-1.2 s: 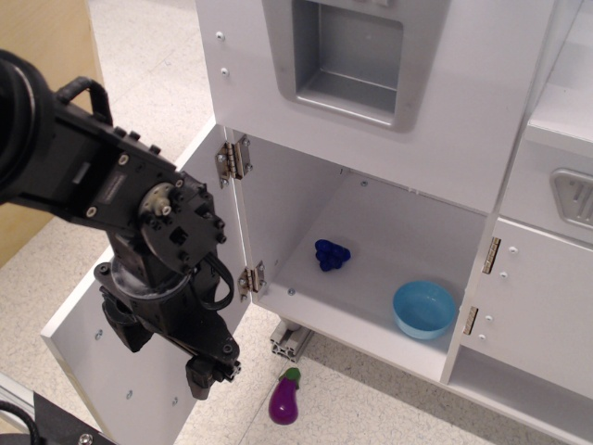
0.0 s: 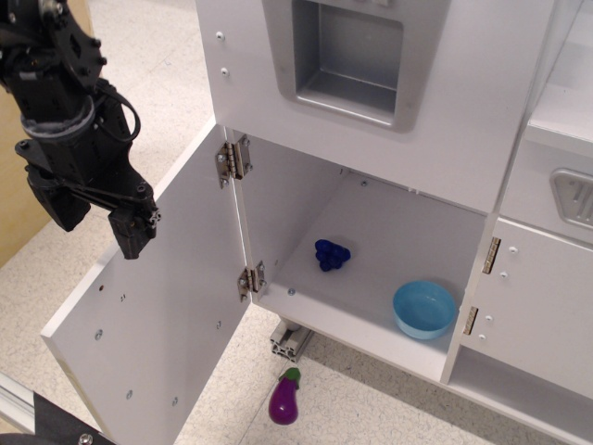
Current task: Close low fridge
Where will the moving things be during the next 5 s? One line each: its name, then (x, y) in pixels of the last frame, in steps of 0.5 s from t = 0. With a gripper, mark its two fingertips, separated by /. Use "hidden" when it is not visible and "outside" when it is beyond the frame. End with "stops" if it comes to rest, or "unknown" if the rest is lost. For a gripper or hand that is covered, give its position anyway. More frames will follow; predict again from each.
white lower fridge door: (158, 304) (158, 304) (180, 311) (230, 312) (269, 310) (269, 310) (269, 310) (269, 310) (281, 305) (312, 295) (335, 275)
black robot gripper: (69, 230)/(131, 258) (92, 245)/(150, 266) (132, 258)/(199, 276) (180, 258)/(251, 271) (210, 243)/(282, 251) (188, 254)/(259, 264) (150, 292)/(217, 305) (131, 323)/(195, 339) (185, 323)/(251, 335) (241, 316)/(307, 323) (287, 299)/(352, 302)

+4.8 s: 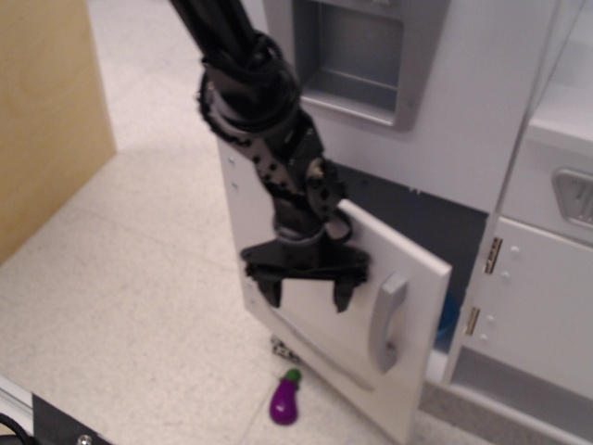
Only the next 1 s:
white lower fridge door: (330, 283) (344, 264) (347, 259)
black robot gripper: (275, 307)/(341, 311) (305, 288)/(368, 288) (312, 290)/(375, 289)

